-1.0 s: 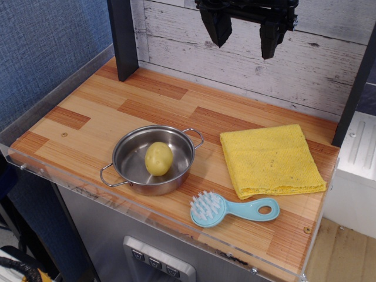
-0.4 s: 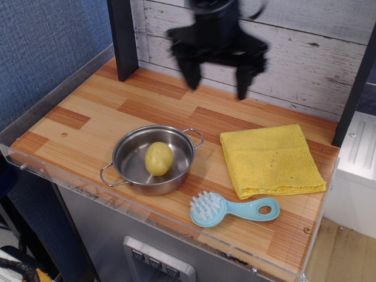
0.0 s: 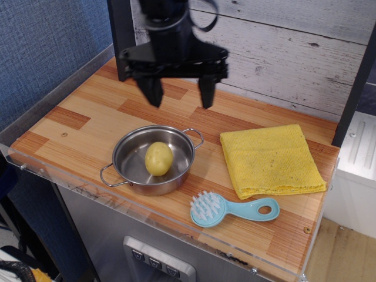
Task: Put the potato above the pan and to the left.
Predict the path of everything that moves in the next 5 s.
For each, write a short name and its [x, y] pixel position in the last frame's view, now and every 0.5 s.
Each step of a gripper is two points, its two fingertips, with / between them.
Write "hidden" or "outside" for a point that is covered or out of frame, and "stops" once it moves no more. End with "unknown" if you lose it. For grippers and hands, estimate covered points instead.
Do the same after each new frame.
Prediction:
yellow potato: [159, 159] [159, 159] [159, 159] [149, 158] [152, 157] [151, 155] [157, 143] [143, 97] [127, 69] [121, 68] [125, 82]
black robot gripper: [157, 107]/[207, 108] [125, 137]/[175, 136] [116, 162]/[164, 160] [125, 167]/[169, 167] [134, 172]/[171, 174] [134, 169]/[169, 172] [139, 158]/[175, 160] [126, 113]/[161, 113] [112, 86]/[145, 84] [108, 83]/[137, 81] [112, 95]/[139, 93]

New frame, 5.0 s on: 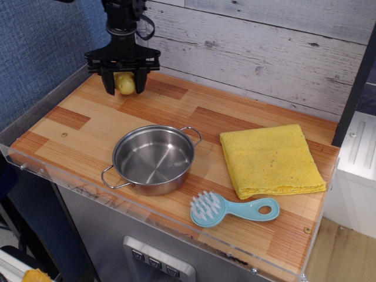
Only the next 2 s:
yellow potato: [125, 82] [127, 88] [126, 89] [125, 89] [129, 88]
black robot gripper: [112, 95]/[139, 93] [114, 103]/[145, 100] [112, 104]/[146, 102] [107, 87]/[144, 84] [96, 64]/[136, 58]

